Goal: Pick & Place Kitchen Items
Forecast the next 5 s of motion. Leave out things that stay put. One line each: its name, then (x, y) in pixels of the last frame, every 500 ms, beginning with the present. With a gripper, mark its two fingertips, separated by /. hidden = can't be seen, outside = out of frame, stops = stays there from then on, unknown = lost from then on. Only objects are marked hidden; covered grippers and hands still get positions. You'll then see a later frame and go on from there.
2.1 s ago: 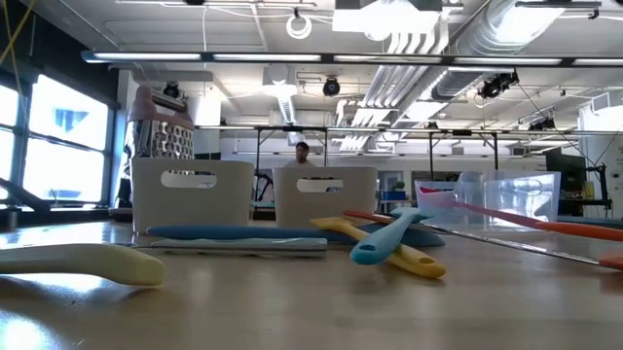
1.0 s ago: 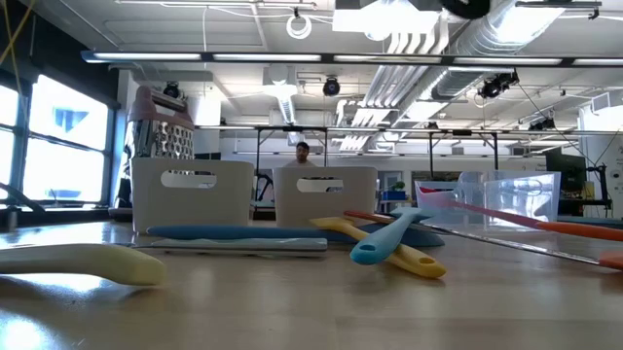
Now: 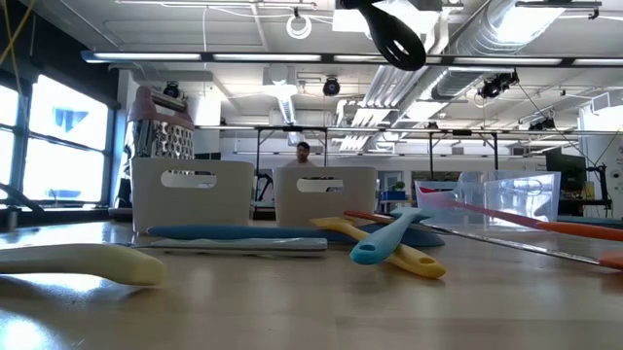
black slotted spoon: (388, 29) (371, 62) (328, 67) (281, 42) (250, 39) (235, 60) (219, 81) (205, 104) (200, 129) (213, 139) (216, 144)
robot's left gripper: outside outside outside outside outside outside (247, 19)/(247, 20) (224, 53)/(225, 54) (226, 93)/(226, 94) (235, 119)/(236, 120) (234, 124)/(235, 126)
robot's right gripper: (346, 6)/(345, 6) outside/(343, 4) (365, 45)/(373, 55) (360, 42)/(374, 61) (342, 12)/(359, 51) outside outside outside outside outside outside

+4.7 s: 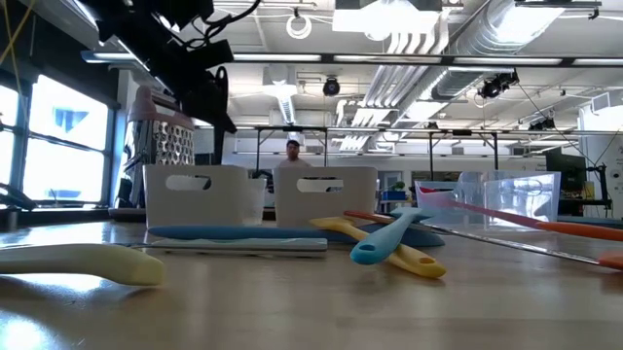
black slotted spoon: (217, 143) (216, 145) (215, 148) (206, 156) (202, 170) (202, 170) (202, 170) (202, 170) (202, 170) hidden hidden
robot's left gripper: (238, 120)/(239, 121) (234, 126)/(235, 127) (229, 129)/(232, 134) (212, 147)/(211, 151) (202, 154)/(200, 157) (225, 106)/(227, 109) (245, 38)/(233, 19) (208, 80)/(180, 67) (243, 157)/(220, 152) (253, 217)/(230, 219) (278, 238)/(256, 244)
robot's right gripper: outside outside outside outside outside outside outside/(390, 32) (372, 7)/(367, 26) (382, 46)/(367, 58) (393, 53)/(375, 64) (395, 50)/(376, 64)

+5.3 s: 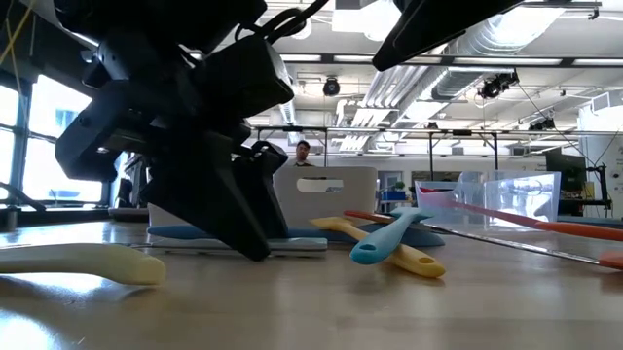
knife with pale handle: (224, 246) (224, 246) (223, 245) (222, 244) (220, 238) (216, 227) (197, 209) (167, 154) (292, 22) hidden hidden
robot's left gripper: (282, 255)/(263, 262) (289, 283)/(270, 296) (285, 292)/(273, 302) (277, 299)/(272, 302) (278, 295)/(273, 299) (284, 282)/(279, 286) (284, 267)/(278, 271) (278, 175)/(274, 177) (365, 11)/(364, 10) outside outside
robot's right gripper: (397, 50)/(377, 64) (399, 49)/(379, 64) (400, 49)/(379, 64) (400, 49)/(379, 64) (400, 49)/(379, 64) (400, 50)/(379, 65) (407, 50)/(385, 66) outside/(407, 11) outside outside outside

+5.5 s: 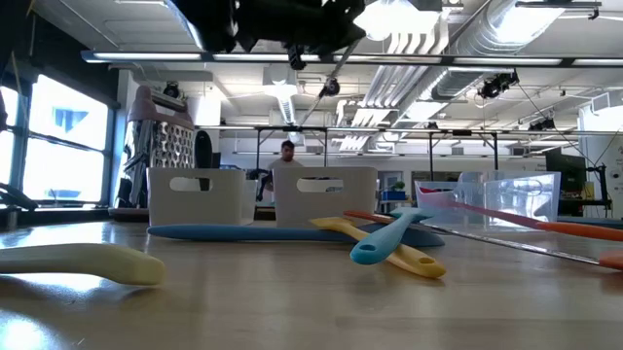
knife with pale handle: (329, 83) (323, 109) (324, 134) (317, 148) (313, 157) hidden hidden hidden hidden hidden hidden
robot's left gripper: (363, 30)/(366, 27) (355, 51)/(359, 48) (355, 88)/(359, 85) (355, 103)/(359, 101) (357, 117)/(361, 116) (359, 118)/(367, 115) (389, 48)/(394, 40) (404, 5)/outside outside outside outside

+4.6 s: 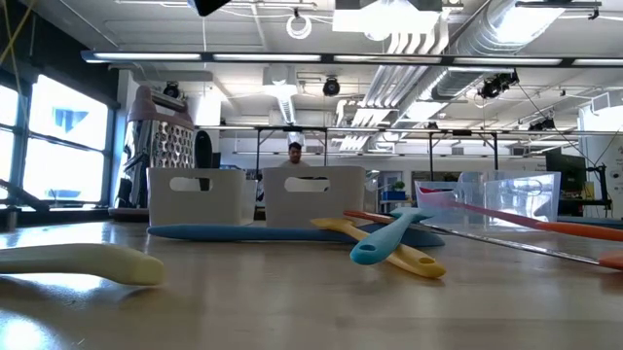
robot's left gripper: outside outside (166, 52)/(150, 24) (244, 80)/(244, 69) (269, 99)/(274, 88) (296, 73)/(304, 59) (309, 80)/(320, 66) (333, 158)/(347, 147) (369, 107)/(381, 96) outside outside
robot's right gripper: outside outside outside outside outside outside outside outside outside/(613, 177) (530, 11)/(523, 10) outside

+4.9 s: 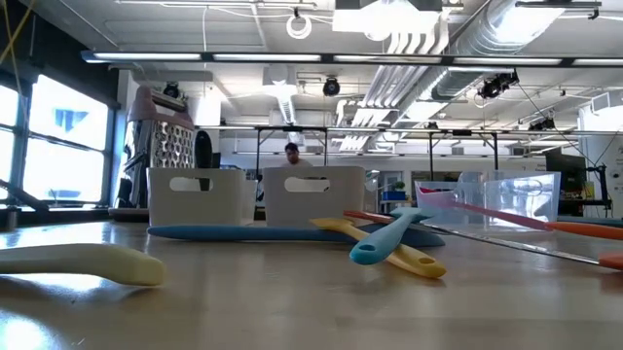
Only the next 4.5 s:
small yellow spatula: hidden hidden (471, 24) (452, 94) (454, 143) (470, 158) (491, 177) (519, 207) (526, 211) (526, 211)
clear plastic bin: (489, 201) (489, 201) (489, 201) (489, 201) (489, 201) (489, 201) (491, 201) (503, 201) stops
robot's right gripper: outside outside (455, 22)/(457, 23) (450, 108)/(452, 109) (457, 156)/(460, 156) (478, 174)/(481, 173) (495, 187)/(497, 187) (505, 203)/(512, 200) (498, 197)/(505, 192) (473, 159)/(475, 159)

